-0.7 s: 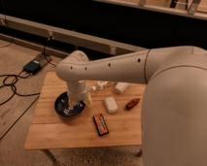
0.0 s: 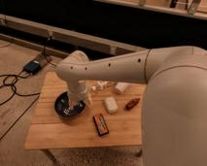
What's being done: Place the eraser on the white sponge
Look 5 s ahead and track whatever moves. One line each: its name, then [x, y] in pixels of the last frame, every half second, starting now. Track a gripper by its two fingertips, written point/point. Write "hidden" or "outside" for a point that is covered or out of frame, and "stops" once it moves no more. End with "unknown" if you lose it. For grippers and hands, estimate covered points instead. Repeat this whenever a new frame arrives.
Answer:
robot's right gripper: [72, 109]/[92, 107] [72, 109]/[92, 107] [72, 109]/[92, 107] [72, 109]/[92, 107] [72, 109]/[92, 107] [79, 111]/[98, 109] [82, 121]/[101, 117] [87, 128]/[105, 124] [90, 128]/[107, 124] [90, 128]/[107, 124] [91, 127]/[108, 124]

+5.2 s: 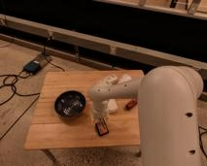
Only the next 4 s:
black eraser with orange label: [101, 125] [100, 122] [101, 116] [106, 107] [109, 103] [110, 103] [111, 103] stops
robot's right gripper: [93, 127]/[106, 124] [99, 125]/[100, 125] [99, 116]/[100, 116] [104, 107]/[105, 107] [109, 102]/[110, 102] [110, 103]/[111, 103] [108, 105]/[116, 104] [105, 104]/[119, 103] [105, 104]/[119, 103]

